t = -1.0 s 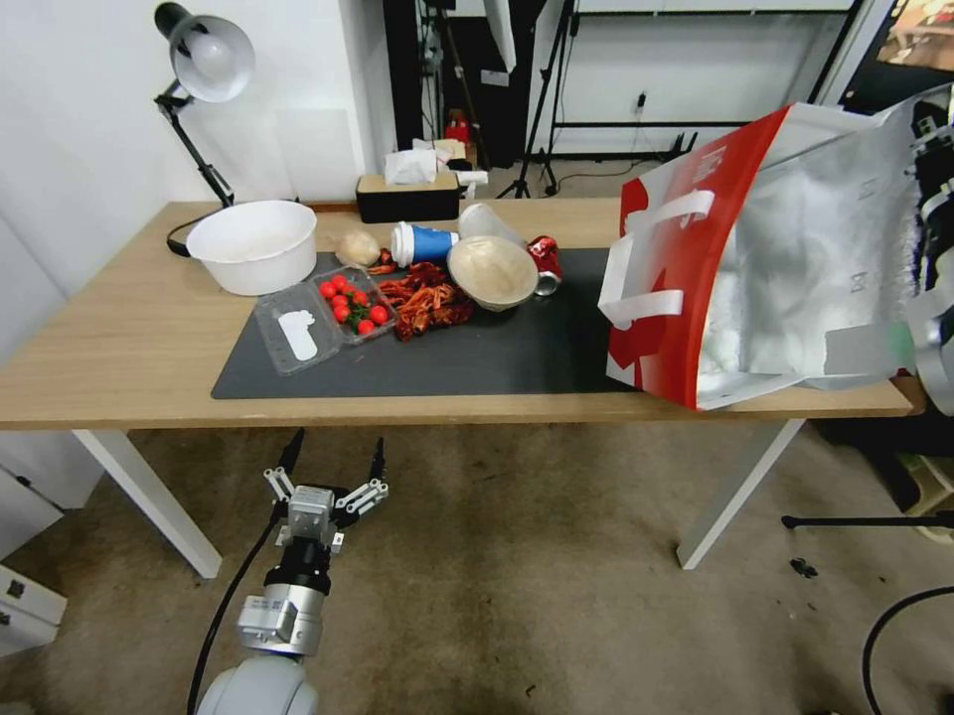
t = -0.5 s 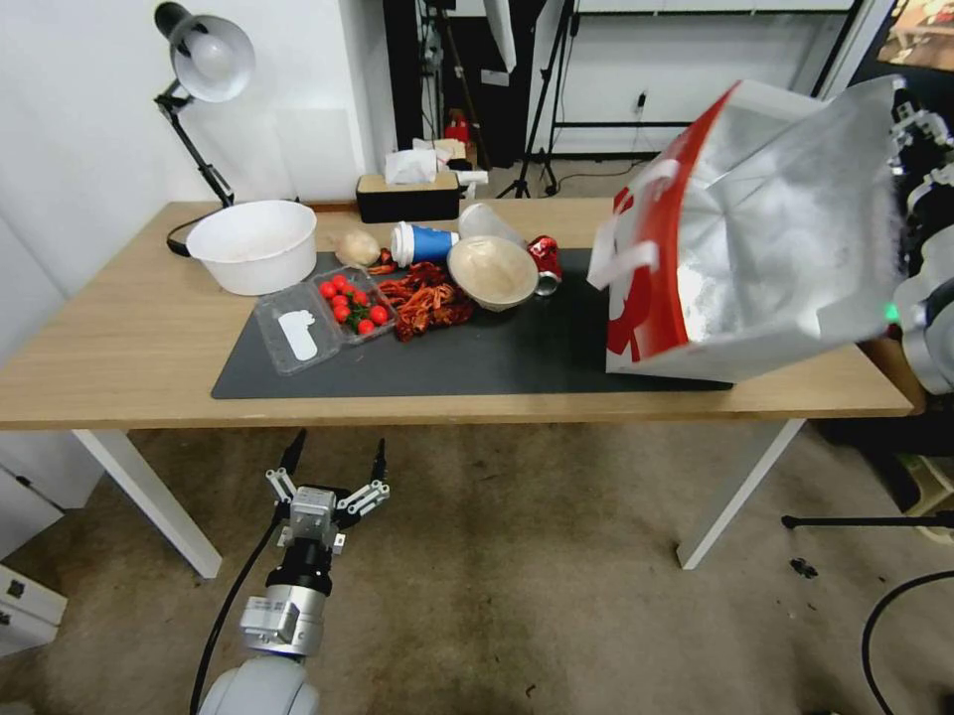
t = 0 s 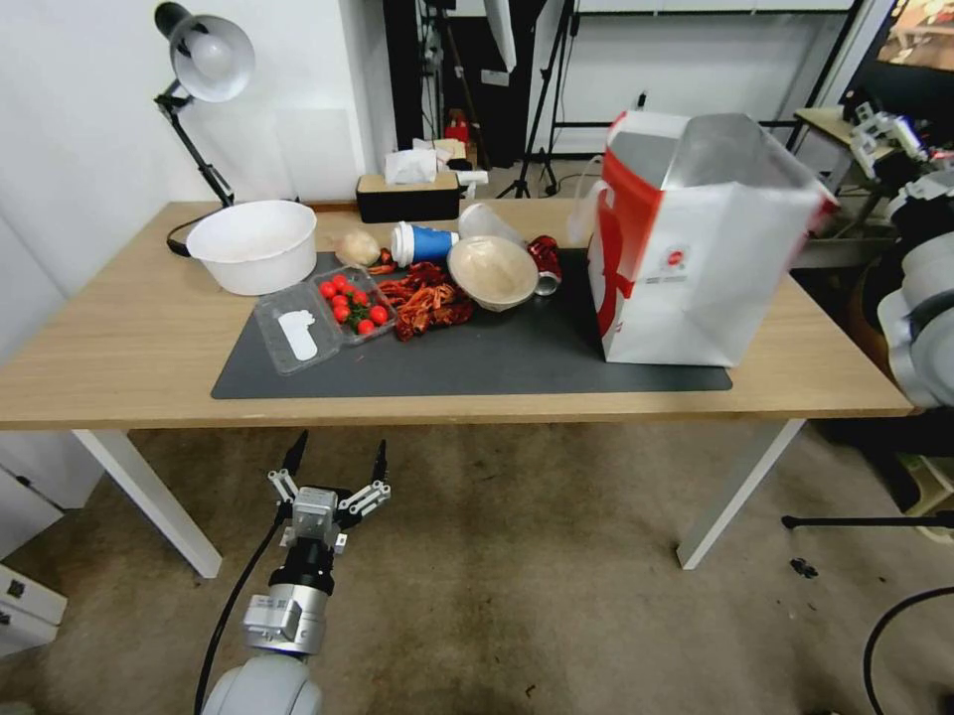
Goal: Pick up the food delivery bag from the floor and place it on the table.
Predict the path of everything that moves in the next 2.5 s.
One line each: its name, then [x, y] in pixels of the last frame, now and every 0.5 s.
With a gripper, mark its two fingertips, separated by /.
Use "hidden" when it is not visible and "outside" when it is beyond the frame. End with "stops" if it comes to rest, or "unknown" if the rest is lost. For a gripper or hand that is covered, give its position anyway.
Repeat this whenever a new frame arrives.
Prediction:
robot's right gripper: [904, 124]/[865, 88] [899, 146]/[835, 124] [861, 221]/[787, 221] [756, 343]/[682, 346] [722, 431]/[652, 432] [719, 442]/[649, 442]

